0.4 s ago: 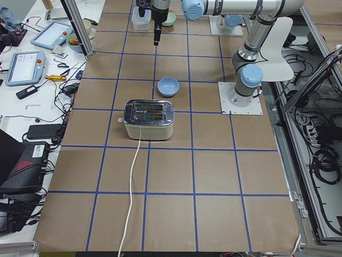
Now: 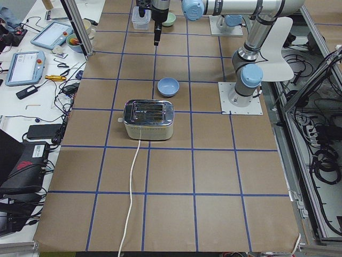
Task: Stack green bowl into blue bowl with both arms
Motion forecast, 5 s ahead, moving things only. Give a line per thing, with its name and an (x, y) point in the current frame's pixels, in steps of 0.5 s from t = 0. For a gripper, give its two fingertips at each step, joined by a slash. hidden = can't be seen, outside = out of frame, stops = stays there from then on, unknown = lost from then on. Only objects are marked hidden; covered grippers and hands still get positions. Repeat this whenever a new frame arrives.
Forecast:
blue bowl: (168, 87) (168, 87) (168, 87) (168, 87) (168, 87) (167, 86) (166, 84) (161, 70) (157, 55) (154, 49) (152, 49)
left gripper (near arm): (156, 46)/(156, 43) (157, 47)/(157, 45) (157, 48)/(157, 46) (162, 59)/(162, 56) (168, 74)/(168, 71) (171, 82)/(171, 80) (167, 77)/(167, 76) (162, 64)/(162, 62) (157, 49)/(157, 48) (153, 42)/(153, 40) (148, 41)/(149, 39)

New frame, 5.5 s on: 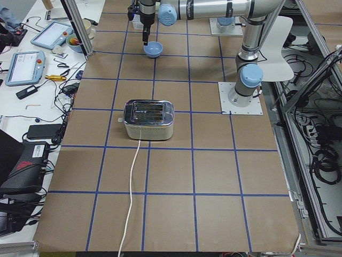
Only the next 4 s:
green bowl: hidden (149, 22) (151, 29) (153, 38) (154, 43) (153, 45) stops
left gripper (near arm): (145, 46)/(145, 43) (153, 44)/(153, 42) (154, 44)/(154, 41) stops
right gripper (far arm): (162, 13)/(162, 11) (152, 17)/(152, 15) (152, 24)/(152, 23) (154, 33)/(154, 31) (155, 38)/(155, 36) (155, 39)/(155, 38) (154, 40)/(154, 38) (155, 36)/(155, 34) (155, 33)/(155, 30)

